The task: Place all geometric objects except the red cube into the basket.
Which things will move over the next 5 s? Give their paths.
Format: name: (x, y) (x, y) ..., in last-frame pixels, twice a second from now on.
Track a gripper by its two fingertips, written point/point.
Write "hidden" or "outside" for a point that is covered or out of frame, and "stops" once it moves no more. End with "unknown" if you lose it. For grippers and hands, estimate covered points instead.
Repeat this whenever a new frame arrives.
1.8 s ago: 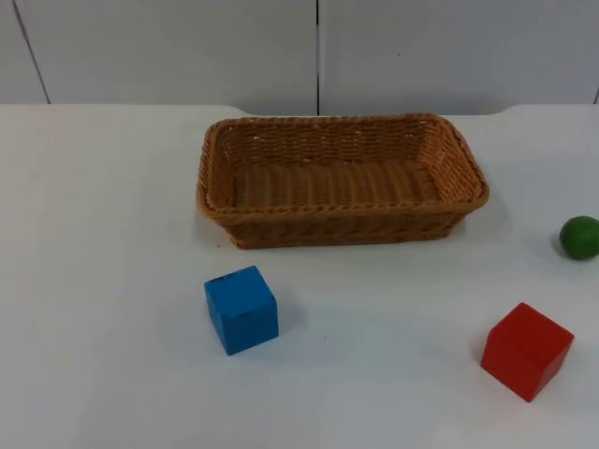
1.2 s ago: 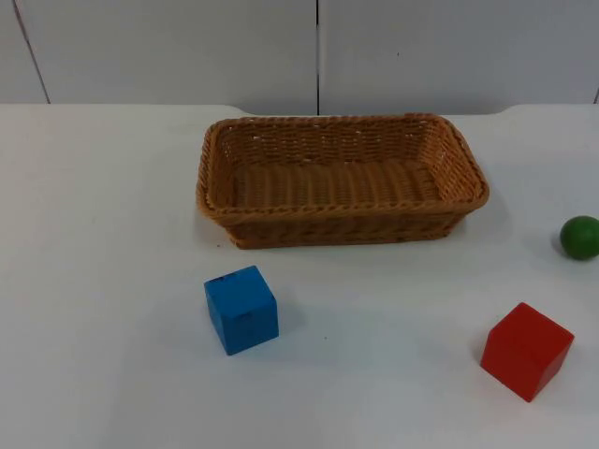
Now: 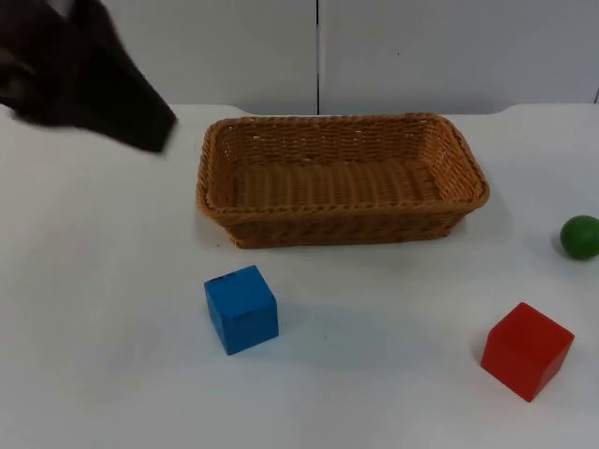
blue cube: (241, 310) (241, 310) (241, 310) (245, 319) (269, 219) (312, 126) (307, 118) (286, 139) (281, 152) (275, 166) (275, 166)
robot's left gripper: (46, 97)/(130, 119) (201, 230)/(249, 304) (230, 279)/(265, 350) (242, 302)/(261, 341) (231, 217)/(260, 254) (290, 112)/(333, 135) (295, 100)/(329, 114) (263, 147)/(293, 166) (258, 144)/(314, 174) (271, 21)/(344, 34) outside/(318, 5)

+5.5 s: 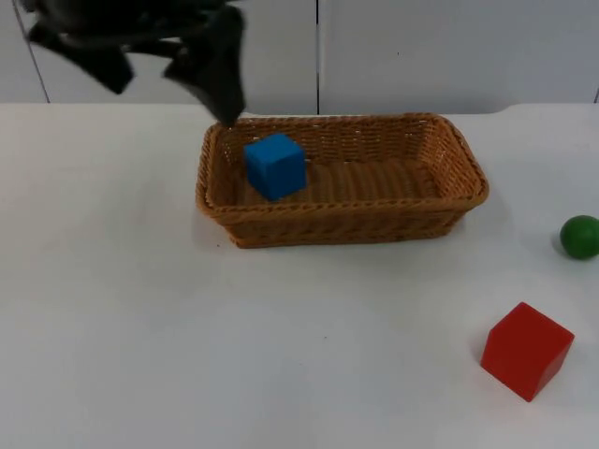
green ball: (581, 238) (581, 238) (581, 238) (581, 238) (581, 238) (581, 238) (581, 238) hidden hidden (404, 151) (403, 166)
robot's left gripper: (121, 83)/(209, 105) outside outside outside outside outside outside outside outside stops
robot's right gripper: outside outside outside outside (572, 205)/outside (549, 250)/outside (566, 244)/(597, 232) outside (488, 79)/(524, 68) (384, 133)/(414, 123) (373, 173)/(410, 160)

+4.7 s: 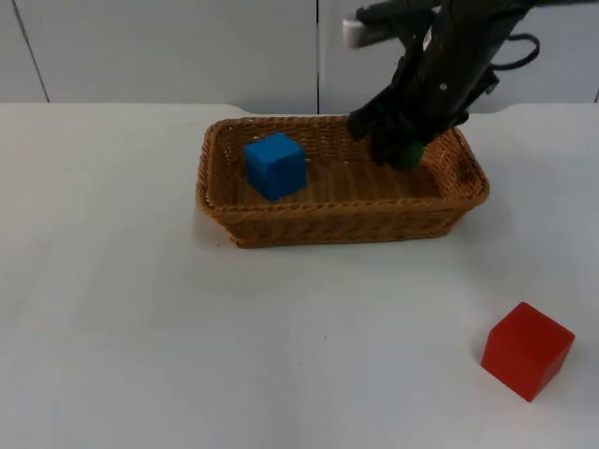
green ball: (404, 151) (402, 176) stops
robot's right gripper: (380, 158)/(409, 147) (368, 173)/(414, 157) outside outside outside outside outside outside outside outside outside

